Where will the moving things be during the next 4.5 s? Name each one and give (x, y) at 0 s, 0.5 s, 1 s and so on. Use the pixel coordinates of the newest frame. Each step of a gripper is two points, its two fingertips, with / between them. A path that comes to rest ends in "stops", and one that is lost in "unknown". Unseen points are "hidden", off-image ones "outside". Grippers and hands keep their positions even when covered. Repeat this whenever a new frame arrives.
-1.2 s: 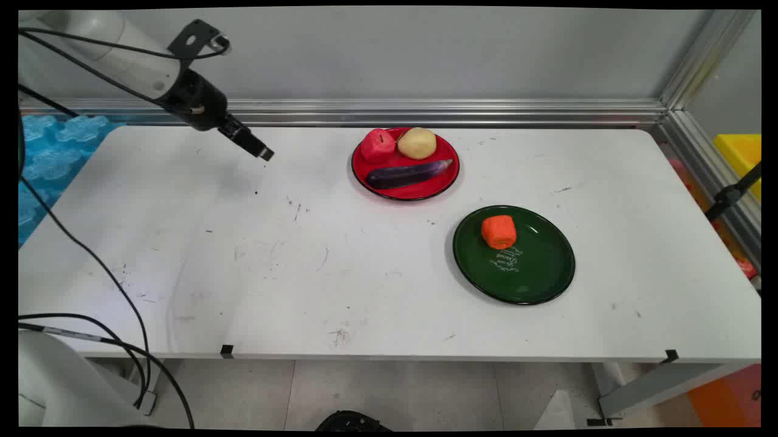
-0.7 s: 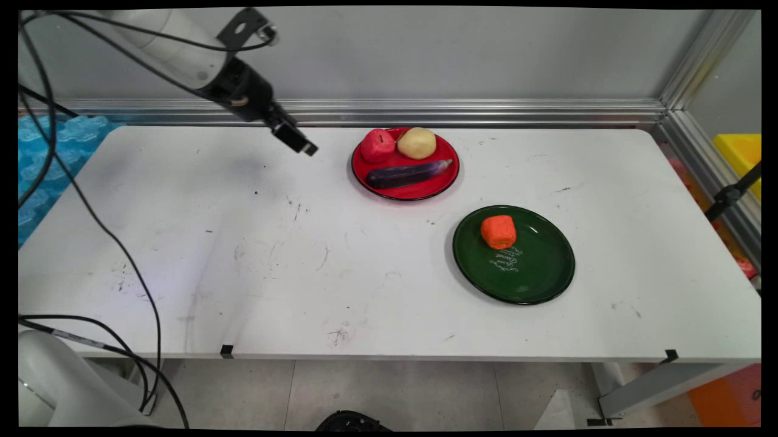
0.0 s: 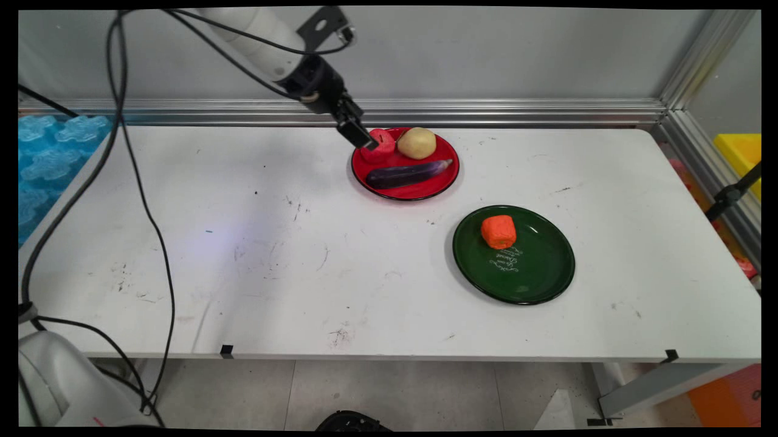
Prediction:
purple eggplant: (407, 175) (407, 175) (407, 175) (408, 174) (410, 171) (402, 175) (394, 179) (386, 185) (371, 212) (372, 226)
robot gripper: (371, 148)/(372, 137) (392, 160)/(392, 147) (399, 176)/(397, 161) (399, 183)/(398, 167) (401, 177)/(400, 166) (395, 181)/(394, 170) (388, 185)/(388, 174) (380, 191)/(382, 179) (362, 221)/(366, 208) (363, 236)/(368, 217)

